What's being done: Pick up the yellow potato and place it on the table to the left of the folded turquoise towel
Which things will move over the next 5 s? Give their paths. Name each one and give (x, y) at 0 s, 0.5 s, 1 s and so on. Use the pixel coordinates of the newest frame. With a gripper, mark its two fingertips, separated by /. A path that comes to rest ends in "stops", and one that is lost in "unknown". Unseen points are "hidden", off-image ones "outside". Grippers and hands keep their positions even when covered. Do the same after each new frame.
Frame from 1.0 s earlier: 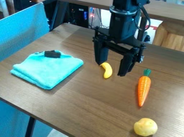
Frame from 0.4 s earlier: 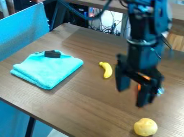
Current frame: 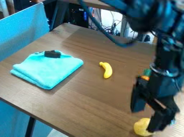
yellow potato: (145, 127) (145, 127) (145, 127) (141, 127) (119, 112) (73, 80) (22, 59) (1, 60) (3, 75) (7, 79) (8, 81)
black robot gripper: (135, 112)/(150, 132) (136, 114)/(150, 134) (134, 122)/(148, 136) (131, 124)/(144, 136) (110, 112)/(123, 123) (64, 82)/(80, 91) (14, 64)/(32, 67) (0, 65)/(9, 67) (0, 79)/(12, 80) (0, 84)/(16, 85) (1, 86)/(17, 86)

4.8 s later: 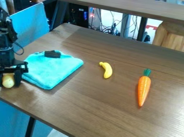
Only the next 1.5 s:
yellow potato: (8, 81) (7, 81) (16, 81) (20, 81)
black robot gripper: (1, 86)/(17, 86) (0, 86)/(18, 87) (11, 68)/(31, 69) (20, 55)/(40, 56)

